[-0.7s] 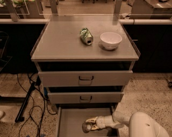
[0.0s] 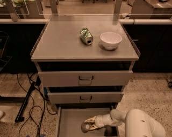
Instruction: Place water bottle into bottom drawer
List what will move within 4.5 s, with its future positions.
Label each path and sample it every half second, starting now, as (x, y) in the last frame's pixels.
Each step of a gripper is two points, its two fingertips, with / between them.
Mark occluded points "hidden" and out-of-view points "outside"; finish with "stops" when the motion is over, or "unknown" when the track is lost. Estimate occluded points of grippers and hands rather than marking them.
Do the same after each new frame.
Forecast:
robot gripper: (83, 123)/(86, 131) (83, 123)/(86, 131) (83, 124)/(86, 132) (83, 123)/(86, 131) (83, 123)/(86, 131) (83, 123)/(87, 131) (83, 123)/(87, 131) (83, 123)/(87, 131) (83, 122)/(88, 133) (83, 121)/(88, 134)

